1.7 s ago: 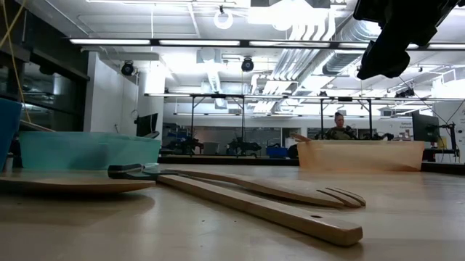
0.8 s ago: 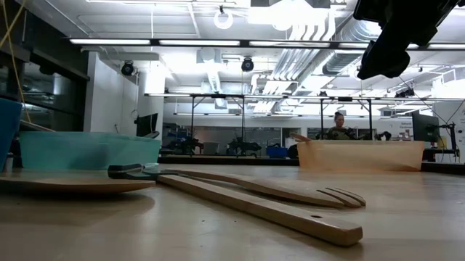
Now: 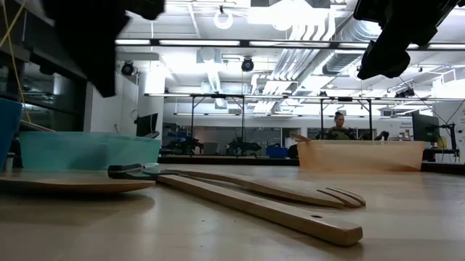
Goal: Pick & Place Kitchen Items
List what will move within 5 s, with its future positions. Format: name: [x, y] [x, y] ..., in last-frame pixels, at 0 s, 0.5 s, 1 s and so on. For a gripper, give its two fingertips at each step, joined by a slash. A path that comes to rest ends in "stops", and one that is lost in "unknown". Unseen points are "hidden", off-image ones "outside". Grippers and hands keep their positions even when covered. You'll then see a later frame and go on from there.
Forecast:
robot's left gripper: [109, 97]/[113, 97] [170, 104]/[178, 102] [176, 107]/[184, 107] [164, 115]/[177, 116] [154, 114]/[175, 117] [136, 122]/[158, 127] [122, 128]/[126, 130] [117, 123]/[90, 117] [107, 135]/[56, 129] [97, 171]/[26, 178] [100, 187]/[24, 201]
robot's right gripper: [370, 60]/[361, 78] [370, 61]/[361, 78] [370, 61]/[362, 79] [366, 62]/[361, 80] [366, 62]/[361, 80] [370, 67]/[365, 84] [377, 74]/[370, 89] stops

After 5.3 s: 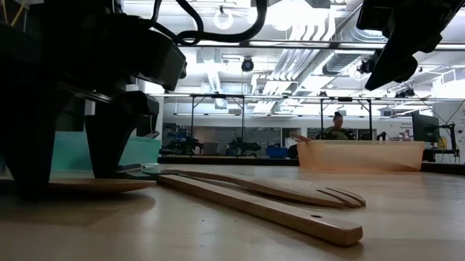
wooden spoon: [69, 186] [76, 165] [83, 144] [113, 101] [163, 56] [224, 59] [272, 49] [288, 44] [304, 39] stops
robot's left gripper: [95, 191]/[26, 206] [95, 190]/[43, 203] [109, 167]/[61, 173] [140, 98]/[105, 94] [208, 51]/[196, 48] [259, 44]/[259, 38] [310, 3]/outside outside outside outside outside
robot's right gripper: [376, 74]/[369, 89] [376, 74]/[369, 89] [376, 74]/[369, 89] [376, 74]/[369, 89] [352, 72]/[343, 82] [345, 107]/[336, 109] [325, 69]/[318, 82] [312, 47]/[308, 60] [306, 21]/[298, 43] [300, 29]/[295, 42] [298, 30]/[296, 36]

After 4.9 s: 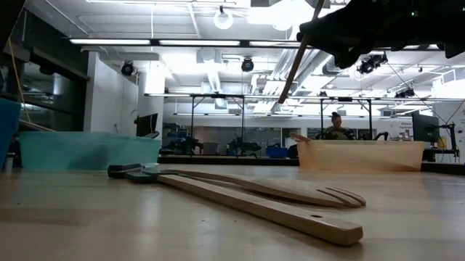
wooden spoon: [307, 38] [307, 44] [315, 58] [324, 72] [334, 87] [343, 110] [345, 131] [345, 143] [345, 153] stops
robot's left gripper: outside outside outside outside [219, 1]/outside [209, 5]/outside [207, 15]/outside [207, 15]/outside [207, 15]/outside [200, 21]/[203, 6] [199, 57]/[187, 54]
robot's right gripper: [298, 29]/[296, 36] [298, 36]/[296, 41] [304, 61]/[305, 64] [320, 80]/[321, 80] [334, 96]/[337, 94] [357, 125]/[360, 122] [368, 144]/[370, 140] [371, 150]/[373, 144] [371, 145]/[374, 138] [353, 119]/[358, 118] [353, 90]/[355, 95]

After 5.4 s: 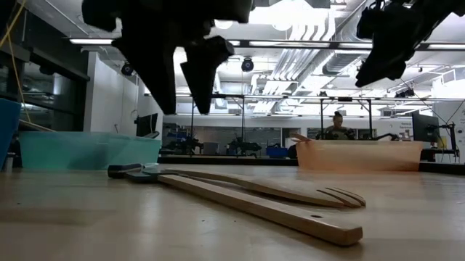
dark spatula with wooden handle: [243, 202] [243, 202] [243, 202] [243, 202] [247, 201] [250, 200] [251, 199] [257, 194] [265, 136] [238, 89] [186, 75]
robot's left gripper: [202, 110]/[172, 111] [190, 154]/[144, 159] [197, 163]/[150, 169] [174, 198]/[133, 204] [173, 203]/[151, 204] [172, 204]/[151, 206] [171, 204]/[150, 207] [159, 207]/[149, 208] [159, 159]/[149, 158] [191, 96]/[187, 95] [172, 54]/[174, 55]

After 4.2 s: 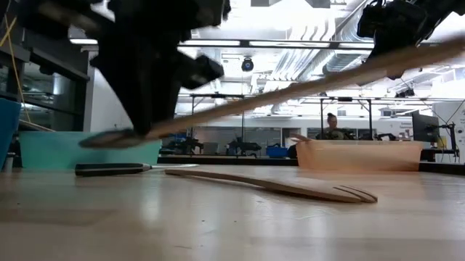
dark spatula with wooden handle: [269, 98] [217, 83] [165, 69] [119, 78] [103, 104] [100, 119] [97, 134] [97, 136] stops
robot's left gripper: [159, 139]/[149, 137] [197, 68]/[197, 67] [150, 52]/[153, 54] [119, 81]/[123, 83] [97, 98]/[101, 101] [99, 119]/[103, 122] [93, 135]/[97, 137] [89, 137]/[98, 143] [107, 124]/[115, 127] [133, 130]/[140, 129] [133, 141]/[145, 138]

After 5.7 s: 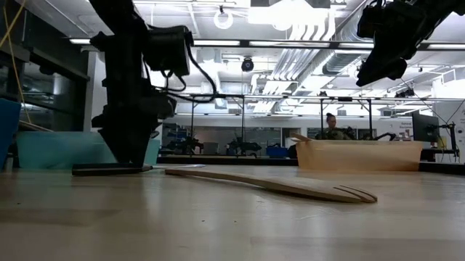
black-handled knife: [135, 168] [135, 167] [112, 137] [88, 107] [60, 78] [22, 63] [9, 82] hidden hidden hidden hidden
robot's left gripper: [126, 166]/[139, 166] [125, 170]/[130, 171] [130, 159]/[133, 159] [125, 121]/[125, 118] [11, 89]/outside outside outside outside outside outside outside
robot's right gripper: [359, 79]/[358, 86] [359, 79]/[358, 86] [359, 79]/[359, 86] [362, 91]/[362, 97] [362, 89]/[362, 95] [362, 89]/[362, 95] [362, 89]/[362, 95] [362, 89]/[362, 95] [351, 70]/[350, 79] [336, 27]/[330, 46] [305, 7]/[295, 40]

